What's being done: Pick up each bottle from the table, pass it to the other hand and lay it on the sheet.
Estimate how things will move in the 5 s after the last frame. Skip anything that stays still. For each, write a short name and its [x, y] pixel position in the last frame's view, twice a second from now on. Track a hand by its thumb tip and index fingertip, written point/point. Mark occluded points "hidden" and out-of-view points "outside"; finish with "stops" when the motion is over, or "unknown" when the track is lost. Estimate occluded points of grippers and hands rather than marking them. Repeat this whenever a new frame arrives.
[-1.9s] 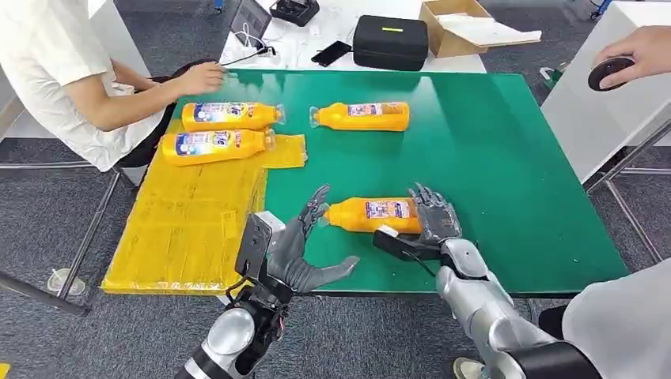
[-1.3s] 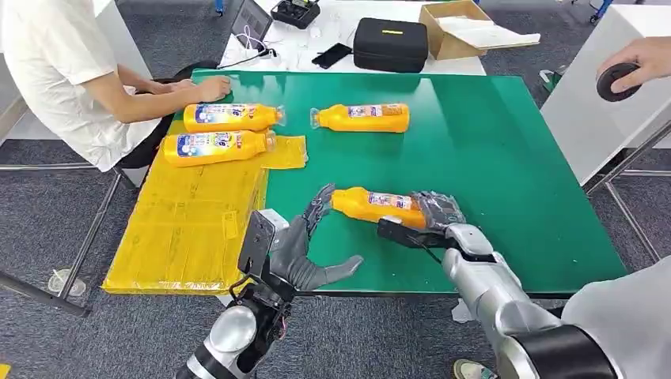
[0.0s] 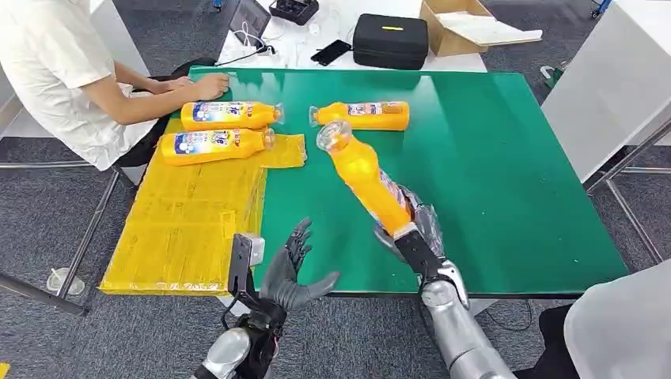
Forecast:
orange juice bottle: [367, 180] [329, 199] [299, 215] [295, 217] [287, 217] [268, 211] [248, 205] [229, 199] [227, 205] [233, 217] [243, 227]
left robot hand: [339, 274]/[309, 219] [331, 257]/[295, 214] [325, 242]/[283, 208] [321, 237]/[285, 203] [318, 229]/[283, 194] [300, 225]/[256, 194] [283, 220]/[229, 194] [265, 216]/[201, 195] [254, 220]/[227, 184] [256, 226]/[247, 189] [270, 234]/[263, 199]
right robot hand: [375, 229]/[396, 186] [343, 250]/[359, 202] [316, 266]/[329, 214] [310, 263]/[324, 214] [304, 261]/[317, 214] [332, 253]/[350, 203] [361, 245]/[382, 193] [389, 238]/[415, 183] [378, 225]/[422, 170] [366, 220]/[418, 164] [357, 219]/[410, 164]
seated person's right hand: [220, 76]/[230, 80] [220, 76]/[230, 80] [220, 76]/[230, 80] [220, 76]/[230, 80] [220, 76]/[230, 80] [220, 76]/[230, 80] [220, 76]/[230, 80] [220, 76]/[230, 80] [172, 27]/[197, 23] [177, 39]/[198, 38] [191, 47]/[205, 54]
operator's hand: outside outside outside outside outside outside outside [656, 86]/[630, 103] [607, 119]/[578, 137] [585, 142]/[558, 160] [586, 155]/[563, 171]

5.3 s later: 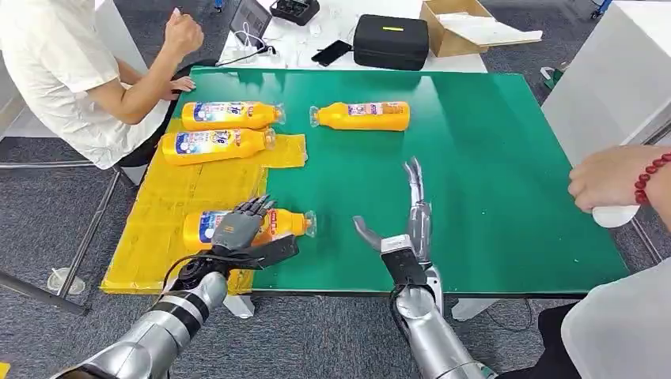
orange juice bottle: [247, 227] [248, 227] [250, 228] [250, 228] [250, 228] [250, 228] [238, 204] [223, 173] [216, 170] stops
orange juice bottle: [362, 116] [362, 116] [364, 123] [376, 160] [379, 211] [378, 218] [378, 218] [379, 218] [383, 207] [385, 204] [379, 196]
left robot hand: [281, 239]/[272, 198] [285, 239]/[278, 198] [294, 241]/[291, 189] [313, 244]/[288, 171] [330, 261]/[298, 185] [338, 262]/[306, 188] [342, 264]/[310, 190] [344, 267]/[313, 193] [346, 267]/[316, 193] [345, 266]/[316, 192] [343, 273]/[314, 198]
right robot hand: [355, 218]/[408, 162] [355, 217]/[407, 163] [361, 220]/[414, 168] [371, 227]/[420, 174] [382, 237]/[412, 181] [380, 234]/[405, 183] [382, 231]/[406, 186] [386, 230]/[410, 188] [395, 225]/[416, 195] [399, 223]/[419, 196] [390, 225]/[412, 193]
seated person's right hand: [176, 10]/[195, 23] [236, 46]/[248, 51] [316, 117]/[333, 114] [324, 153]/[343, 152] [321, 199]/[346, 196] [282, 216]/[313, 214] [253, 203]/[286, 197] [228, 184]/[263, 172] [218, 109]/[237, 102] [218, 75]/[229, 77] [218, 69]/[229, 73]
operator's hand: [590, 159]/[570, 175] outside outside outside [669, 37]/[650, 27] [668, 48]/[645, 31] [667, 52]/[651, 32] [667, 54]/[661, 30] [651, 62]/[645, 37] [661, 40]/[643, 33] outside

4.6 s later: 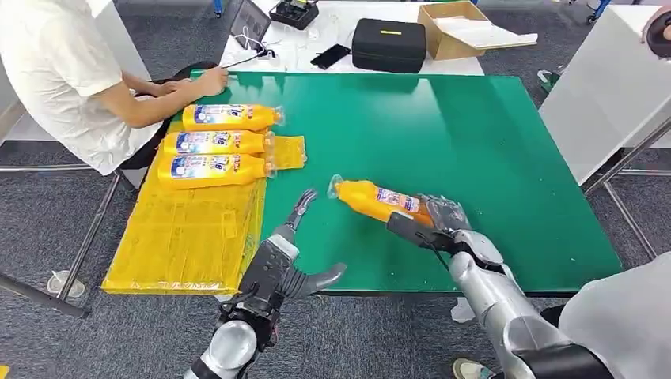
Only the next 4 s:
orange juice bottle: [385, 203] [378, 195] [371, 187] [346, 190] [312, 201] [286, 207] [281, 206] [281, 204] [271, 196]
left robot hand: [345, 266]/[316, 192] [342, 274]/[313, 200] [340, 282]/[311, 208] [339, 273]/[305, 209] [337, 252]/[298, 205] [328, 230]/[296, 197] [321, 224]/[303, 183] [319, 224]/[296, 187] [303, 216]/[260, 188]
right robot hand: [399, 223]/[419, 196] [388, 226]/[410, 192] [376, 229]/[401, 189] [355, 236]/[379, 191] [329, 246]/[348, 196] [307, 260]/[320, 200] [301, 258]/[312, 196] [296, 261]/[309, 191] [290, 279]/[307, 210]
operator's hand: [665, 35]/[644, 31] outside outside outside outside outside outside outside [665, 130]/[643, 146]

